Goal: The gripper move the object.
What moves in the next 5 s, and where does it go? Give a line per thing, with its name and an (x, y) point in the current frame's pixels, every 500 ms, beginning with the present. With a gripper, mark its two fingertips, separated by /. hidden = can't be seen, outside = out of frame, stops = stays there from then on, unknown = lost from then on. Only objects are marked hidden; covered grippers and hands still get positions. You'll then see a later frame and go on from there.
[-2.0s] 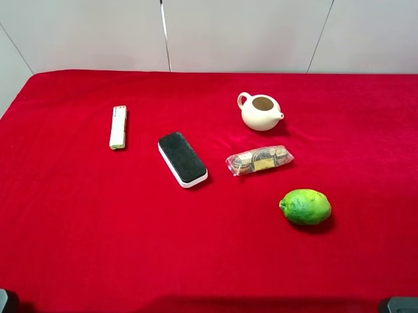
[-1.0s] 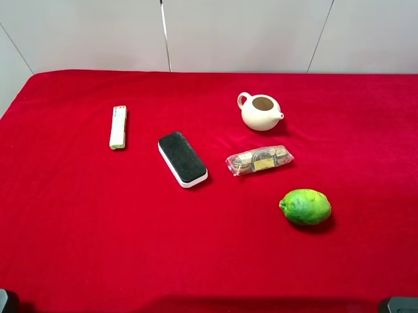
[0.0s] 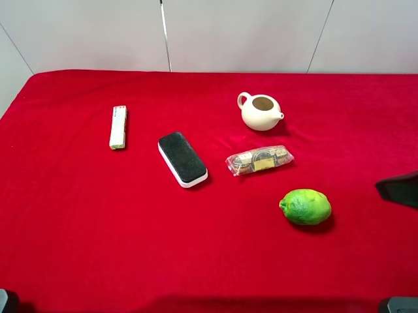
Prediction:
green lime: (306, 207) (306, 207) (306, 207) (306, 207) (306, 207) (306, 207) (305, 207) (305, 189) (299, 136) (294, 85) (305, 73)
black robot gripper: (377, 188)/(417, 176) (352, 205)/(385, 185) (327, 222)/(354, 193) (310, 228)/(335, 197) (299, 228)/(325, 197) (291, 228)/(316, 197) (292, 224)/(313, 198) (291, 205)/(313, 182) (280, 150)/(308, 128) (271, 96)/(305, 76) (282, 83)/(317, 67)

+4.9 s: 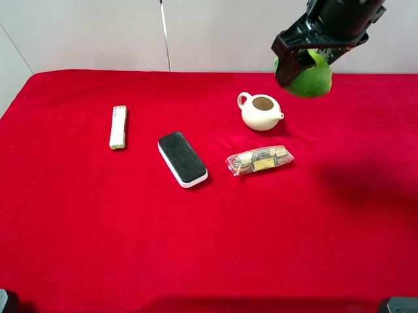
green lime: (304, 74) (310, 67) (309, 75) (309, 89) (311, 97) (313, 105) (312, 104) (310, 104) stops
black robot gripper: (281, 85)/(316, 68) (288, 76)/(324, 62) (289, 80)/(324, 71) (291, 92)/(324, 86) (295, 98)/(326, 95) (297, 106)/(328, 104) (297, 103)/(329, 102) (299, 94)/(334, 93) (300, 85)/(340, 85) (329, 78)/(366, 79) (358, 71)/(391, 74)

